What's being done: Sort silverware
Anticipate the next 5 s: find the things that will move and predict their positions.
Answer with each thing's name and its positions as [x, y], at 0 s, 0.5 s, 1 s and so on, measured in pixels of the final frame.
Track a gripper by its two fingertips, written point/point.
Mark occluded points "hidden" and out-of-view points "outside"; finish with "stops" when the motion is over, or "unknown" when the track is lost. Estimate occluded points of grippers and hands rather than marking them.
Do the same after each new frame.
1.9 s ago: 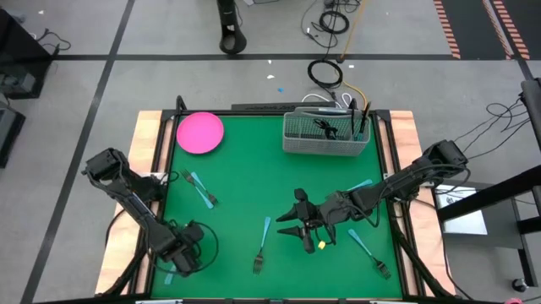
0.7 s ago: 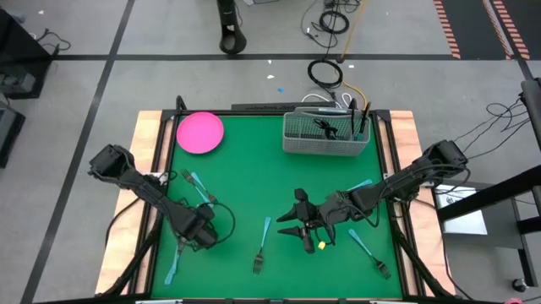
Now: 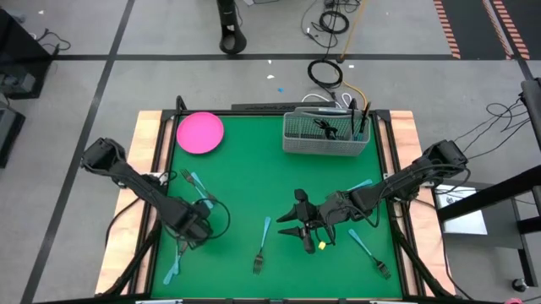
robot's left gripper: [187, 222]/[192, 230] [195, 223]/[200, 230] [192, 225]/[197, 232] [187, 228]/[193, 235] [187, 230]/[193, 237] [188, 230]/[193, 238] [188, 231]/[194, 239] [188, 231]/[194, 239] [188, 231]/[193, 238] [190, 233]/[192, 234] [202, 234]/[202, 234]

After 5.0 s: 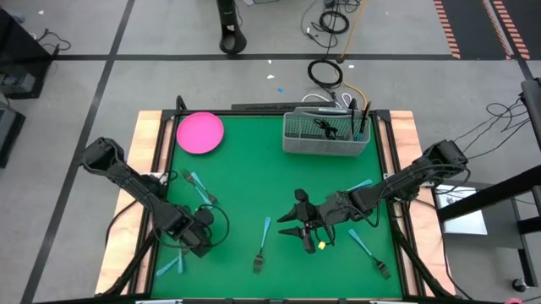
knife with teal handle: [181, 257] [187, 256] [189, 255] [191, 254] [193, 253] [193, 253] [193, 254] [195, 258] [197, 262] stops
small fork with teal handle: [180, 250] [185, 246] [186, 246] [186, 247] [186, 247] [189, 248] [191, 248] stops
robot's left gripper: [202, 234]/[202, 234] [213, 239]/[213, 240] [182, 255]/[183, 261] [182, 251]/[185, 260] [185, 250]/[187, 259] [186, 251]/[187, 257] [189, 253]/[189, 254] [193, 263]/[193, 263] [197, 267]/[197, 267] [195, 261]/[196, 269] [195, 259]/[197, 267]

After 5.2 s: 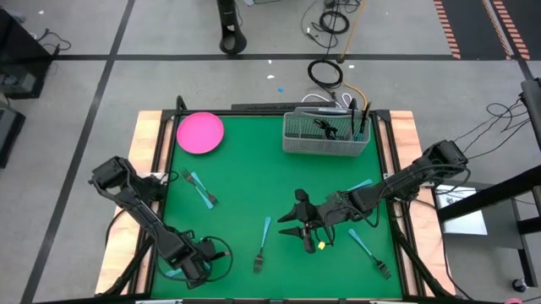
knife with teal handle: [197, 263] [196, 262] [201, 264] [218, 255] [234, 244] [244, 241] [255, 241] [258, 241] [262, 241] [265, 241] [296, 179]
small fork with teal handle: [193, 251] [193, 251] [193, 251] hidden [202, 242] stops
robot's left gripper: [196, 259]/[197, 266] [196, 259]/[197, 262] [197, 260]/[197, 262] [215, 254]/[215, 257] [239, 239]/[239, 242] [252, 238]/[252, 241] [261, 239]/[260, 241] [265, 243]/[264, 246] [268, 241]/[266, 244] [267, 236]/[264, 243] [243, 196]/[241, 208]
robot's right gripper: [279, 232]/[278, 223] [279, 232]/[278, 223] [279, 232]/[278, 223] [279, 232]/[278, 223] [276, 234]/[275, 225] [269, 244]/[266, 234] [268, 240]/[265, 229] [272, 248]/[268, 238] [269, 248]/[265, 240] [267, 246]/[267, 246] [275, 209]/[275, 209]

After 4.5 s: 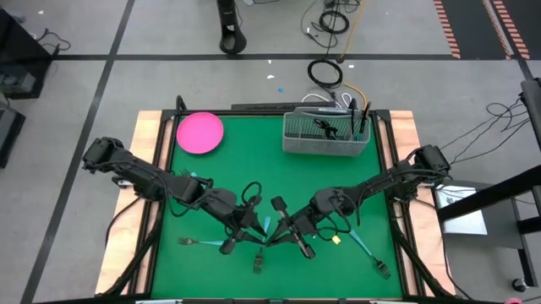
knife with teal handle: [265, 241] [296, 179] [328, 124] [350, 109] [353, 113] [352, 117] stops
robot's left gripper: [267, 236]/[264, 243] [243, 196]/[241, 208] [247, 194]/[245, 207] [246, 182]/[245, 195] [242, 178]/[241, 190] [233, 173]/[234, 184] [234, 177]/[236, 188] [231, 178]/[232, 189] [235, 174]/[236, 186] [237, 181]/[237, 193] [230, 186]/[231, 197]
robot's right gripper: [267, 246]/[267, 246] [275, 209]/[275, 209] [318, 120]/[318, 120] [347, 105]/[347, 105] [357, 104]/[357, 104] [352, 116]/[352, 116] [351, 118]/[353, 117] [349, 110]/[355, 107] [317, 123]/[321, 118] [292, 184]/[291, 176] [291, 211]/[288, 204]

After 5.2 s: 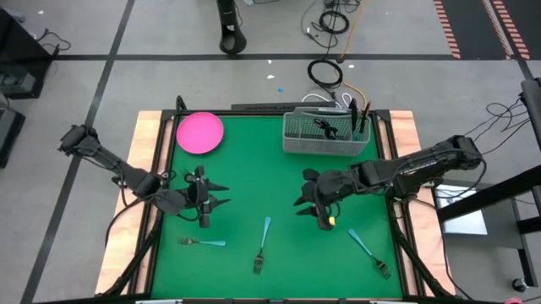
robot's right gripper: [295, 214]/[293, 207] [322, 219]/[323, 212] [347, 240]/[351, 234] [357, 250]/[361, 244] [369, 258]/[373, 253] [370, 257]/[374, 253] [370, 258]/[374, 254] [372, 261]/[374, 254] [377, 259]/[370, 255] [368, 245]/[362, 248] [372, 250]/[366, 253]

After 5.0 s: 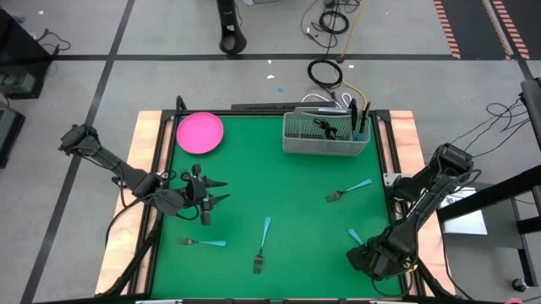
large fork with teal handle: [370, 254] [370, 255] [369, 256] [360, 230] [344, 187] [329, 144] [315, 126] [310, 122] [311, 122] [311, 125] hidden
robot's right gripper: [372, 250]/[366, 253] [374, 253]/[368, 256] [370, 255]/[370, 255] [361, 255]/[361, 255] [329, 232]/[329, 232] [308, 146]/[308, 146] [309, 119]/[309, 119] [304, 118]/[304, 118] [307, 118]/[308, 118] stops

